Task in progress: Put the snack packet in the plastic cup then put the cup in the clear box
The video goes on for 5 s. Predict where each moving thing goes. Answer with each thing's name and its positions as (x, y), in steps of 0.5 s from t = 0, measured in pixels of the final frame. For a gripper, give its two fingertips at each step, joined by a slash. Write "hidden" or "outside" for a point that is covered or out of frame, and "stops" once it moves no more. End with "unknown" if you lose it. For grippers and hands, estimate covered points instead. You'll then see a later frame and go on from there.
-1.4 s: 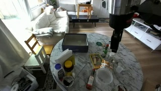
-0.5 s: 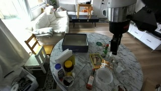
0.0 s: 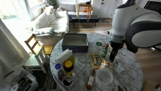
orange snack packet: (105, 66) (105, 66) (105, 66) (105, 66) (105, 67) (105, 66) (105, 61) (105, 57) (104, 57) (103, 57) (102, 58)
gripper: (116, 53)/(112, 61) (117, 54)/(113, 61) (113, 57)/(109, 64) (111, 60)/(107, 66) (109, 62)/(107, 65) (108, 62)/(108, 62) (107, 57)/(107, 57) (107, 49)/(107, 49) (108, 44)/(108, 44) (107, 50)/(107, 50) (108, 51)/(108, 51)

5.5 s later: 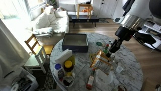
orange snack packet: (102, 62) (103, 67) (101, 68) (101, 71) (102, 70) (101, 69) (103, 73) stops
gripper: (108, 56)/(108, 56) (109, 62)/(109, 62) (107, 64)/(107, 64) (107, 71)/(107, 71) (109, 73)/(108, 74) (108, 66)/(106, 71) (112, 65)/(109, 71) (113, 62)/(109, 67) (112, 63)/(108, 67) (114, 62)/(111, 65) (113, 63)/(109, 66)

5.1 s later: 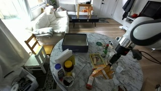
orange snack packet: (103, 73) (103, 73) (103, 73) (101, 68) (96, 63) (91, 56) (85, 50) (81, 51) (79, 54) (78, 57) (78, 60)
large translucent plastic cup: (103, 77) (103, 77) (103, 77) (101, 75) (96, 70) (91, 65) (85, 59) (81, 60) (80, 62) (79, 65) (79, 65)
gripper: (113, 63)/(109, 67) (109, 66)/(106, 69) (105, 68)/(103, 70) (103, 68)/(103, 68) (103, 58)/(102, 58) (99, 47)/(98, 47) (91, 49)/(91, 49) (86, 50)/(86, 50) (86, 54)/(86, 54) (85, 57)/(85, 57) (87, 57)/(83, 58)

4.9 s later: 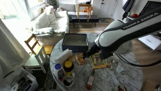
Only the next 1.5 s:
gripper: (87, 57)/(83, 58) (90, 52)/(82, 53) (95, 46)/(87, 45) (97, 40)/(91, 39)

